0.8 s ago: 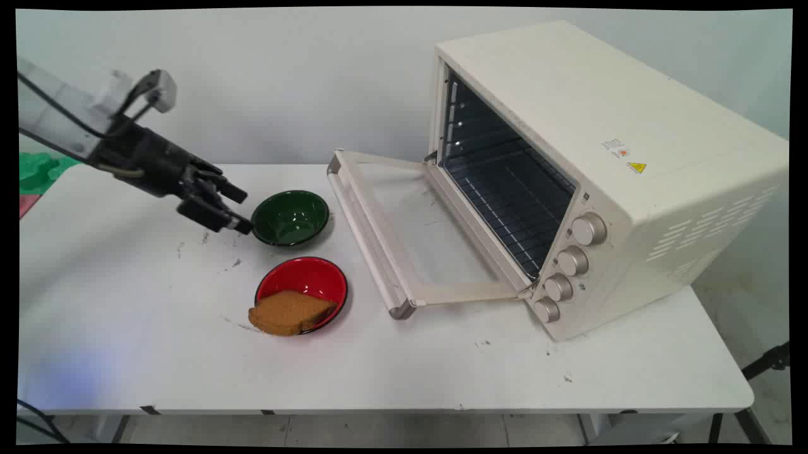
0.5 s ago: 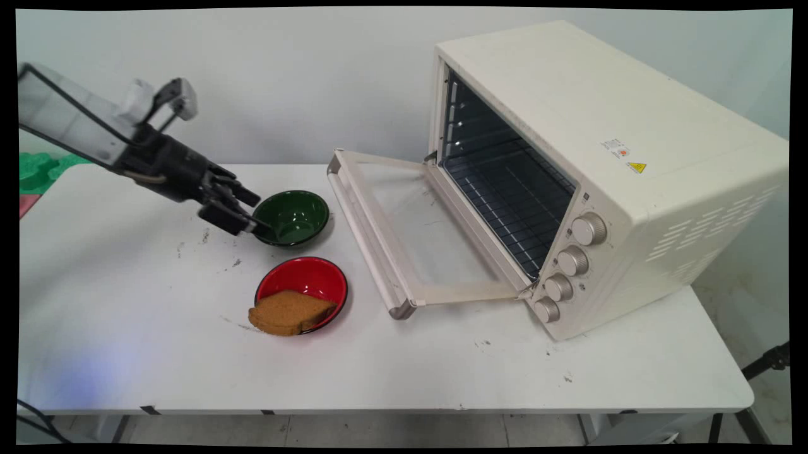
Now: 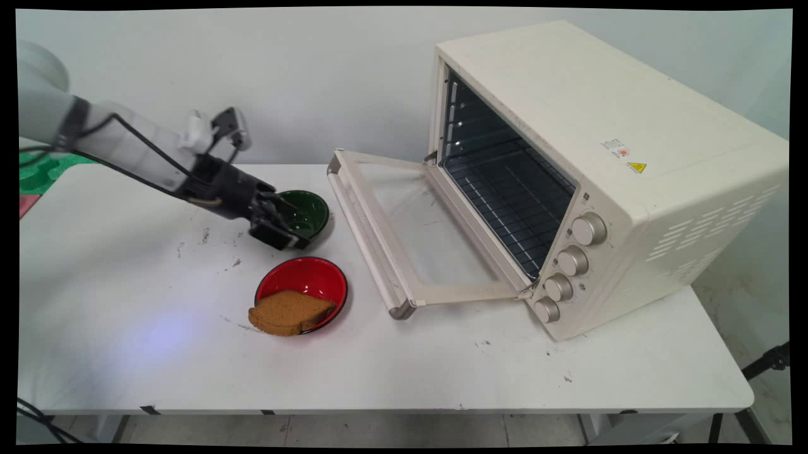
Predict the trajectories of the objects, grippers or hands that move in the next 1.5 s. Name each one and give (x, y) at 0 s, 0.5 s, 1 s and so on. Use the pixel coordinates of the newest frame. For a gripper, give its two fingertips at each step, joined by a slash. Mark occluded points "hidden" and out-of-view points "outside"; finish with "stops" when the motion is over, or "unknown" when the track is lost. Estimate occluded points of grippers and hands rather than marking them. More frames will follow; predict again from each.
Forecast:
glass oven door: (422, 230) (422, 228) (423, 227) (433, 209)
black gripper: (307, 245)/(299, 214) (330, 239)/(325, 220) (353, 234)/(350, 225) (371, 196)/(369, 188)

